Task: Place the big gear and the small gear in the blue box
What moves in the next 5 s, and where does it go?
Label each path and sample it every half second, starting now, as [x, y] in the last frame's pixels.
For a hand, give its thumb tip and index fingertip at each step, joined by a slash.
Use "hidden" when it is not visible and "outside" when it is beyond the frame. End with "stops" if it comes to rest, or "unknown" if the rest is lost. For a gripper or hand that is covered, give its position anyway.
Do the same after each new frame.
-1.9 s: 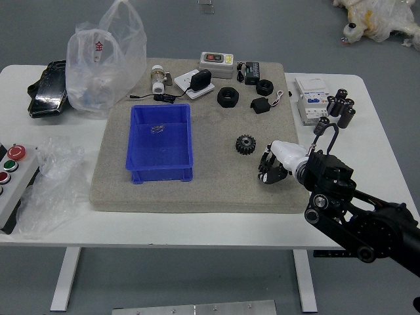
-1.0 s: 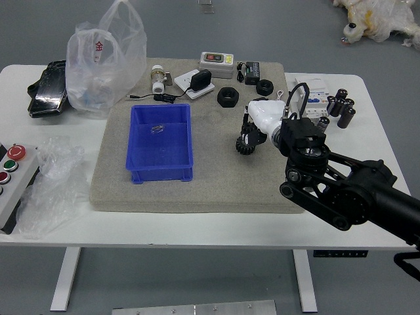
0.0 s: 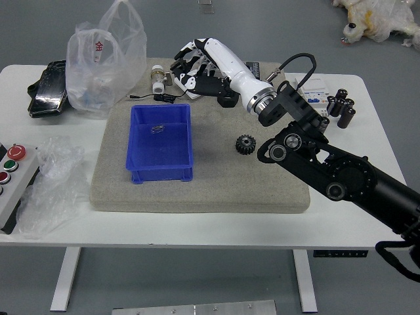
small black gear: [179, 68] [171, 61] [179, 55] [190, 67] [172, 98] [165, 139] [171, 156] [175, 154] stops
right robot hand: [180, 76]/[175, 58] [174, 67]/[167, 48] [183, 61]/[174, 42] [194, 74]/[188, 56] [173, 106]/[172, 90] [163, 141]/[162, 123] [158, 141]/[157, 113] [190, 132]/[195, 104] [222, 147]/[231, 118] [234, 156]/[242, 129] [239, 147]/[242, 128]

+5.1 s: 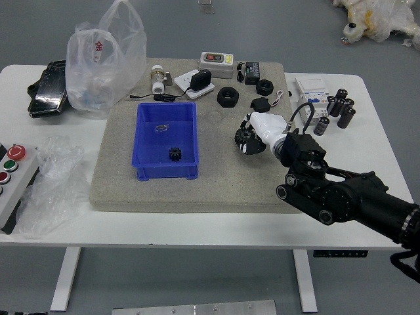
small black gear: [175, 154] [175, 154] hidden hidden [187, 145] stops
big black gear: [245, 137] [196, 121] [169, 140] [161, 147] [152, 164] stops
right robot hand: [240, 144]/[241, 127] [195, 133]/[193, 108] [169, 152]/[162, 128] [167, 147]/[159, 118] [186, 117]/[183, 77] [260, 52]/[272, 23] [359, 32]/[369, 18] [398, 54]/[405, 43] [387, 53]/[393, 46] [383, 58]/[386, 52] [381, 64]/[377, 59]
left robot hand: outside outside outside outside outside outside [42, 307]/[46, 298] [44, 308]/[49, 299] [41, 313]/[46, 308] [40, 314]/[47, 311] [37, 314]/[43, 310]

